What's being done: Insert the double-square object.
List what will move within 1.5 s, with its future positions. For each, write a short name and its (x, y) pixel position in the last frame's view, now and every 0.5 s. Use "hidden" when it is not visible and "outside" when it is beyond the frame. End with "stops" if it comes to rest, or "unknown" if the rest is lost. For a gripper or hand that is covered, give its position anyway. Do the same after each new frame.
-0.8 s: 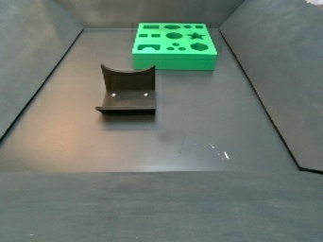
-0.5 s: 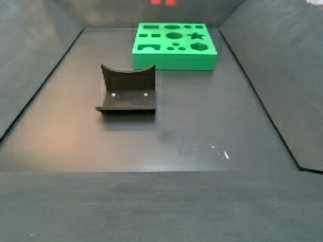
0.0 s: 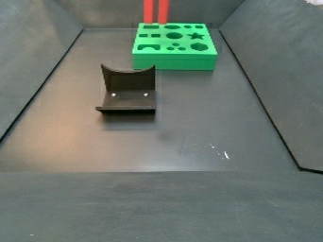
red double-square peg: (156, 8) (151, 12) (150, 14) (150, 15)

